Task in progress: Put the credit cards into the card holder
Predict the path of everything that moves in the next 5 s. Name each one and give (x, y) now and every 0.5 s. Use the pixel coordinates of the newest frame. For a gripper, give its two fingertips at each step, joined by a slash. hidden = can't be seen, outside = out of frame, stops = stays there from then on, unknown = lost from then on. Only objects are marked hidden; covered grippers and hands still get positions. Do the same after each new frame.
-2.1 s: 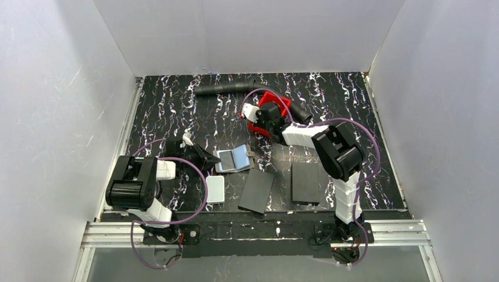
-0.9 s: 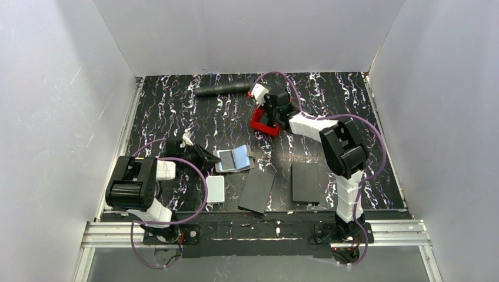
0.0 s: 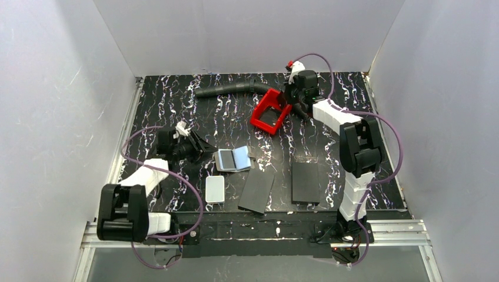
black credit card: (282, 100) (281, 97) (280, 95) (280, 91) (283, 93) (283, 95) (283, 95) (281, 96) (277, 98) (272, 102) (267, 106)
robot's left gripper: (213, 154)/(217, 150) (209, 136)/(215, 131) (257, 113)/(262, 108) (269, 105)/(272, 101) (271, 103)/(274, 98) (274, 99)/(276, 96) (276, 97)/(276, 97) (276, 97)/(276, 97) (269, 101)/(269, 101) (266, 107)/(266, 107) (260, 106)/(260, 106)
robot's right gripper: (284, 94)/(284, 94) (286, 92)/(286, 92) (287, 91)/(287, 91) (291, 89)/(291, 89) (294, 90)/(294, 90) (293, 92)/(293, 92) (293, 91)/(293, 91) (293, 92)/(293, 92) (290, 88)/(291, 91) (286, 92)/(289, 96) (297, 104)/(308, 108)

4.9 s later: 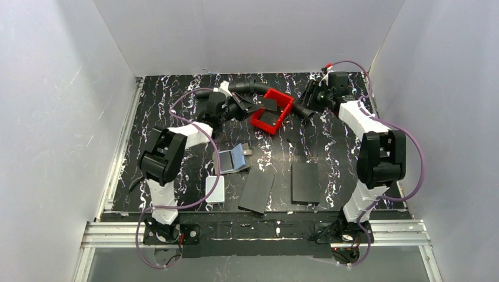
black credit card: (268, 104) (260, 119) (254, 136) (253, 152) (254, 152) (250, 142) (242, 132) (241, 132) (240, 132) (242, 135) (248, 144)
robot's left gripper: (261, 107)/(261, 107) (250, 113)/(250, 113) (243, 138)/(243, 138) (242, 151)/(242, 151) (244, 155)/(244, 155) (240, 153)/(243, 148) (236, 138)/(238, 135) (234, 132)/(234, 132) (234, 132)/(234, 132) (233, 137)/(236, 133) (220, 151)/(228, 145)
robot's right gripper: (297, 102)/(307, 106) (290, 122)/(301, 126) (264, 129)/(271, 128) (256, 149)/(261, 147) (259, 155)/(259, 155) (256, 143)/(256, 143) (246, 133)/(246, 133) (243, 133)/(243, 133) (243, 134)/(243, 134) (243, 137)/(243, 137) (254, 145)/(254, 145)

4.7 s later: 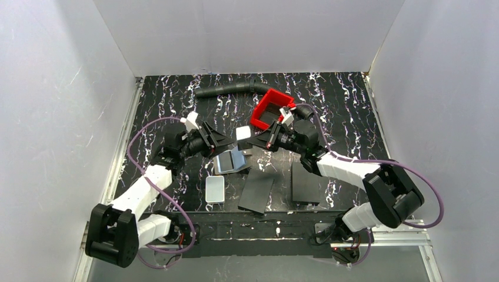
black credit card: (244, 138) (251, 149) (245, 144) (239, 139) (237, 134) (235, 136) (221, 141) (222, 148) (224, 156) stops
robot's left gripper: (229, 146)/(233, 141) (222, 158)/(230, 153) (230, 154)/(238, 149) (231, 145)/(234, 141) (230, 142)/(232, 139) (231, 138)/(231, 138) (218, 140)/(218, 140) (221, 155)/(221, 155) (226, 159)/(226, 159) stops
robot's right gripper: (249, 140)/(249, 140) (255, 151)/(255, 151) (246, 150)/(246, 150) (243, 141)/(243, 141) (242, 137)/(242, 137) (240, 139)/(240, 139) (237, 145)/(241, 147) (236, 159)/(236, 159) (244, 161)/(244, 161) stops

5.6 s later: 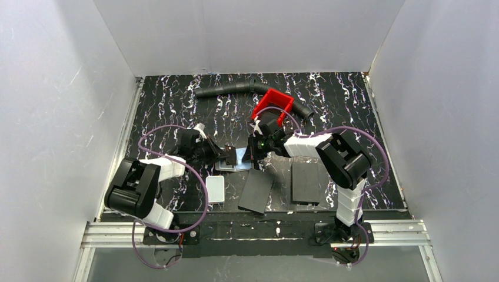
black credit card: (226, 155) (226, 158) (226, 158) (227, 158) (228, 158) (230, 158) (232, 158) (233, 158) (236, 158) stops
robot's left gripper: (228, 155)/(228, 155) (229, 160)/(229, 160) (230, 161)/(230, 161) (231, 159)/(231, 159) (232, 160)/(232, 160) (232, 162)/(234, 159) (229, 162)/(233, 159) (232, 159)/(237, 156) (233, 160)/(238, 158) stops
robot's right gripper: (243, 160)/(243, 160) (243, 160)/(243, 160) (243, 160)/(243, 160) (243, 160)/(243, 160) (243, 160)/(243, 160) (243, 160)/(243, 160) (243, 160)/(243, 160) (243, 160)/(243, 160) (247, 159)/(247, 159) (254, 155)/(255, 155) (252, 157)/(254, 157)

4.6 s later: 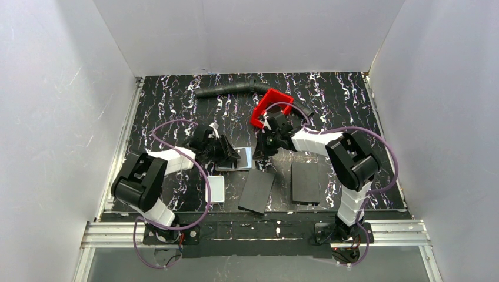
robot's right gripper: (253, 156)/(255, 156) (252, 157)/(253, 157) (251, 157)/(253, 157) (251, 157)/(252, 157) (249, 155)/(254, 155) (244, 149)/(248, 150) stops

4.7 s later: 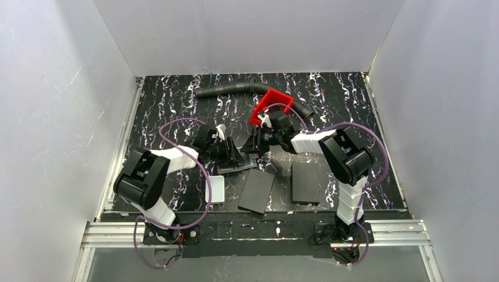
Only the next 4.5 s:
robot's left gripper: (238, 164)/(244, 162) (238, 164)/(244, 162) (240, 163)/(246, 161) (239, 165)/(245, 162) (239, 164)/(245, 162) (236, 165)/(243, 163) (232, 159)/(239, 158) (221, 159)/(227, 156) (219, 160)/(225, 156) (222, 157)/(229, 153)
robot's right gripper: (241, 149)/(245, 151) (247, 153)/(252, 153) (247, 153)/(252, 154) (246, 152)/(251, 153) (244, 149)/(248, 151) (242, 152)/(245, 154) (239, 152)/(242, 154) (230, 155)/(234, 157) (228, 158)/(232, 159) (234, 154)/(239, 154)

